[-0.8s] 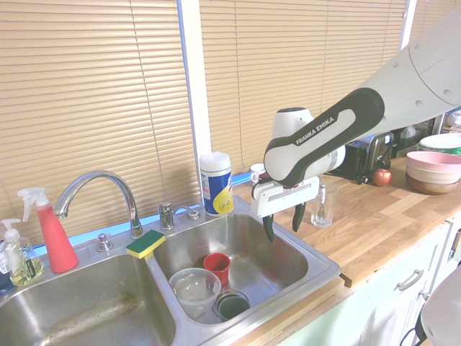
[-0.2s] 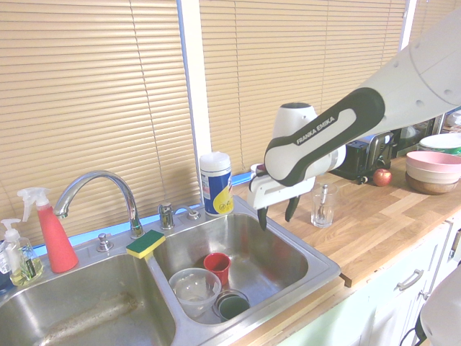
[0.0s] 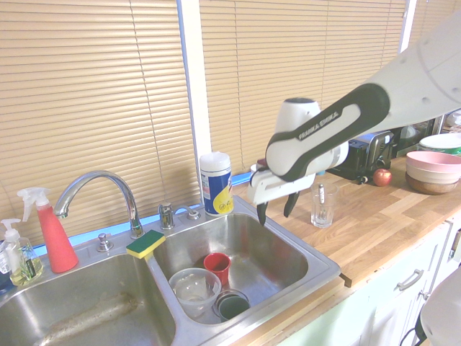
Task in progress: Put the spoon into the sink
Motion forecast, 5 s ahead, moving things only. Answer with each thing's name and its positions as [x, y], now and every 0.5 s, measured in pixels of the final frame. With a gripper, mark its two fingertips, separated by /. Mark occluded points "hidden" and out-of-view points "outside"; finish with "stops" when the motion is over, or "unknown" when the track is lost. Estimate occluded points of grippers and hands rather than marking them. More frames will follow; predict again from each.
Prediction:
robot gripper: [263, 226]/[286, 217] [266, 200]/[290, 195] [282, 190]/[301, 188] [291, 183]/[308, 180] [300, 177]/[316, 174] [310, 183]/[327, 178] [314, 189]/[332, 183] [315, 191]/[333, 185] [316, 189]/[331, 185] [316, 188]/[328, 185] [317, 188]/[326, 185]

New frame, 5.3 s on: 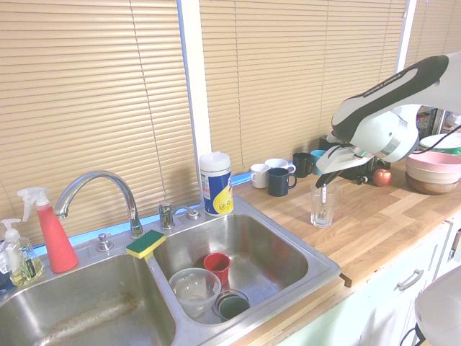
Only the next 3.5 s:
metal spoon: [323, 203] [326, 184] [326, 155] [261, 190] [251, 230] [258, 247] [260, 260] [252, 270]
robot gripper: [318, 187]/[324, 185] [323, 166]/[329, 164] [323, 135]/[329, 133] [251, 170]/[258, 168] [239, 216]/[245, 213] [248, 235]/[253, 231] [253, 244]/[258, 240] [253, 244]/[258, 239]

